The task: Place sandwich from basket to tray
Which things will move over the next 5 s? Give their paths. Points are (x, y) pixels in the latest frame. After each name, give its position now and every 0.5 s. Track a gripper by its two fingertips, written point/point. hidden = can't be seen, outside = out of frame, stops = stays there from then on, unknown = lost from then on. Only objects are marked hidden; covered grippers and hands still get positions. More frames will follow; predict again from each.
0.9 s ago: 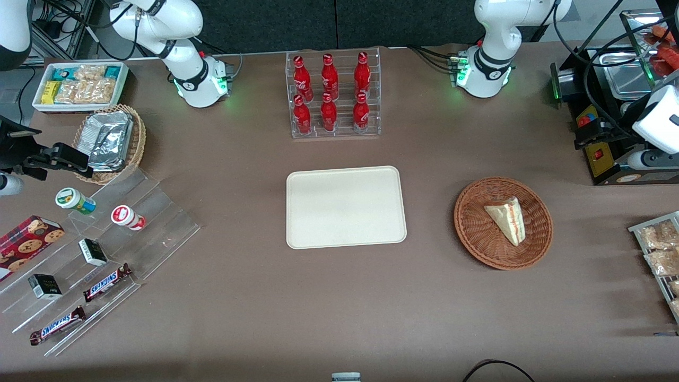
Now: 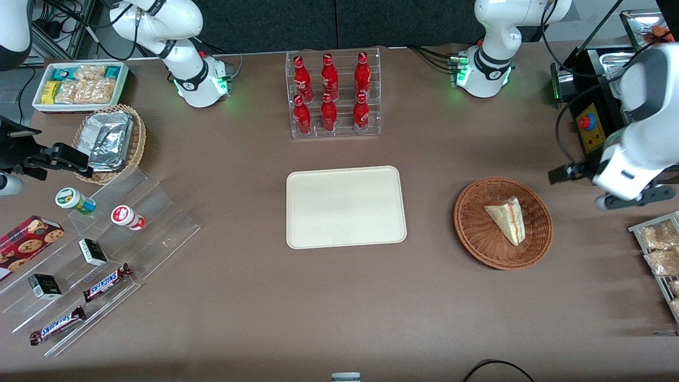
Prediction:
triangular sandwich: (508, 220) (508, 220) (508, 220) (508, 220) (508, 220) (514, 214) (485, 203) (403, 196) (361, 202) (346, 203) (345, 204)
gripper: (553, 180)/(590, 173) (528, 211)/(555, 196) (510, 215)/(534, 200) (500, 215)/(524, 201) (500, 213)/(517, 202) (512, 206)/(518, 202) (483, 185)/(488, 183) (399, 176)/(405, 176) (359, 188)/(364, 187) (345, 188)/(350, 188) (346, 195)/(351, 195)

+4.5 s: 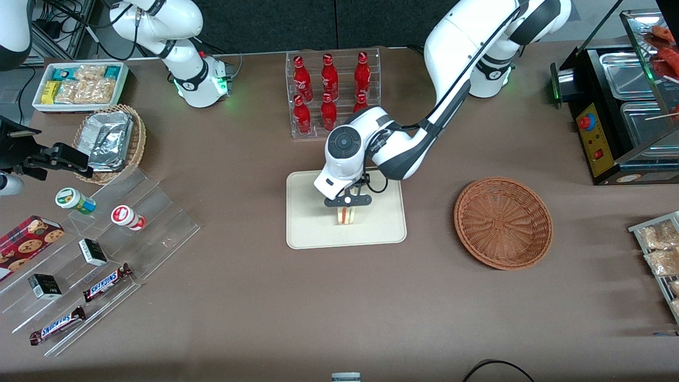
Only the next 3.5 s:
gripper: (345, 189)/(350, 189) (346, 196)/(350, 195) (342, 196)/(362, 193) (368, 200)/(399, 189) (435, 205)/(467, 189) (512, 187)/(550, 175) (543, 147)/(586, 141) (578, 124)/(622, 119)

